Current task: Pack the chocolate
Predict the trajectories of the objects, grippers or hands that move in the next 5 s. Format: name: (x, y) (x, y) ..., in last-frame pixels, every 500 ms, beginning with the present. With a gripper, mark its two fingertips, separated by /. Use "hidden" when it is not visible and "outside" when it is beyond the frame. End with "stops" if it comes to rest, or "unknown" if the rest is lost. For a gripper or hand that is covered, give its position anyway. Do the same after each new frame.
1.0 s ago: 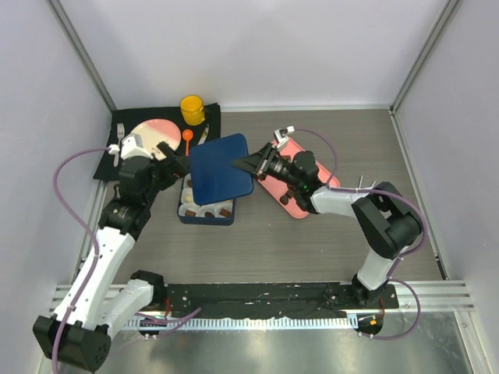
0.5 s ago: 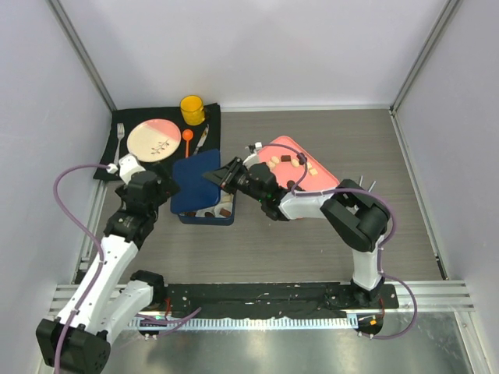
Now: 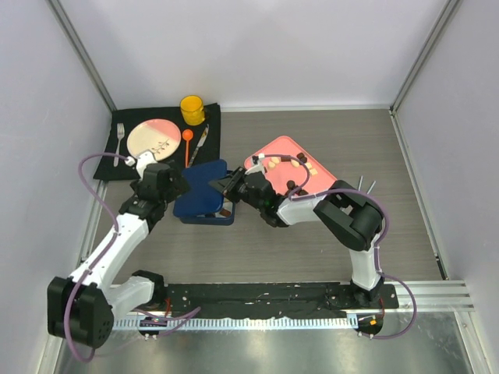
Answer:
blue tin lid: (200, 189) (203, 189) (204, 190) (206, 191) (206, 192) (208, 192) (209, 192) stops
robot's left gripper: (158, 194)/(182, 181) (168, 196)/(188, 182) (178, 195)/(198, 182) (180, 194)/(199, 180) (181, 193)/(201, 180) (182, 194)/(201, 180) (183, 193)/(202, 181) (183, 194)/(203, 182) stops
robot's right gripper: (211, 183)/(213, 184) (215, 184)/(216, 186) (214, 182)/(223, 189) (210, 181)/(226, 189) (212, 187)/(230, 193) (218, 187)/(237, 191) (228, 188)/(247, 193) (236, 197)/(246, 200) (239, 197)/(244, 199) (239, 162)/(247, 166) (238, 167)/(241, 169)

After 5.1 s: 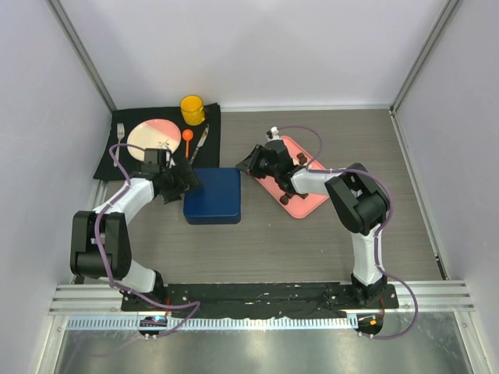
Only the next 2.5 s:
robot's left gripper: (181, 197)/(202, 185) (180, 197)/(201, 186) (173, 190)/(195, 179) (159, 180)/(185, 170) (121, 182)/(153, 171) (98, 208)/(129, 189)
robot's right gripper: (238, 168)/(241, 169) (244, 172)/(246, 173) (252, 181)/(257, 182) (279, 143)/(299, 145) (348, 135)/(381, 145) (383, 162)/(419, 172)

